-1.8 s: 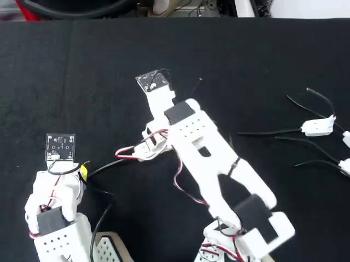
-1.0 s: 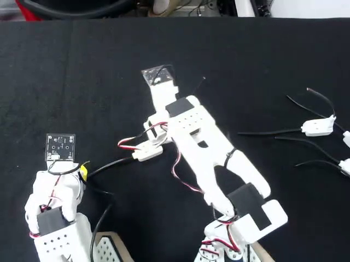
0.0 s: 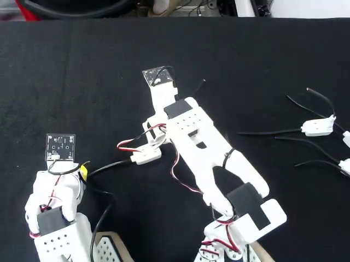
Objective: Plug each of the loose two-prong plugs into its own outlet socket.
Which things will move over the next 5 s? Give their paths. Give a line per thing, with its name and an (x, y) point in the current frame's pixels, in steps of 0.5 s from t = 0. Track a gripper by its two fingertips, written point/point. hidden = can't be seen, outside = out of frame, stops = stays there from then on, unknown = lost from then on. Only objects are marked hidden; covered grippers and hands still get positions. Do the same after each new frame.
right gripper: (156, 147)/(166, 143) (155, 148)/(165, 144) (155, 149)/(165, 145) (155, 148)/(165, 144) (155, 148)/(165, 144) (154, 149)/(164, 145) (153, 149)/(163, 145) (151, 152)/(161, 147) (150, 151)/(160, 147) (151, 150)/(161, 145) (153, 148)/(165, 143)

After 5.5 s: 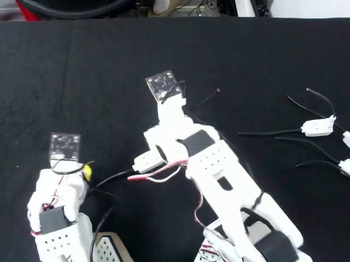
left gripper: (88, 166)/(67, 169) (105, 162)/(82, 162) (122, 157)/(98, 155) (132, 153)/(108, 149) (118, 151)/(95, 151) (97, 155)/(76, 159) (87, 158)/(67, 163) stops
right gripper: (155, 146)/(169, 141) (154, 146)/(170, 142) (153, 147)/(172, 144) (153, 147)/(173, 145) (157, 148)/(174, 145) (156, 152)/(170, 147) (155, 153)/(167, 148) stops

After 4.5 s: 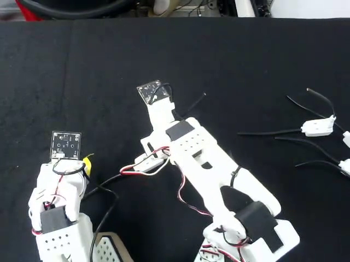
white outlet socket with black cord: (149, 161) (149, 161) (149, 161) (148, 161) (148, 162) (146, 162) (161, 161) (226, 147) (312, 151) (315, 158) hidden
right gripper: (156, 154)/(166, 149) (156, 154)/(166, 149) (156, 154)/(166, 149) (156, 154)/(166, 149) (156, 154)/(166, 149) (154, 156)/(164, 151) (169, 154)/(179, 150) (237, 144)/(247, 142) (324, 148)/(333, 152) (325, 157)/(336, 162) (303, 160)/(315, 165)

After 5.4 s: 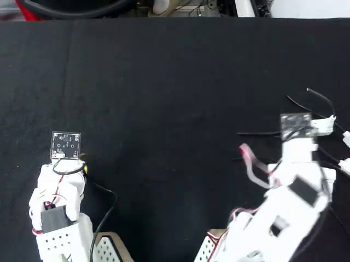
left gripper: (83, 161)/(67, 164) (80, 171)/(74, 170) (78, 174)/(73, 174) (76, 174)/(71, 174) stops
right gripper: (285, 163)/(298, 166) (238, 171)/(245, 170) (219, 174)/(225, 172) stops

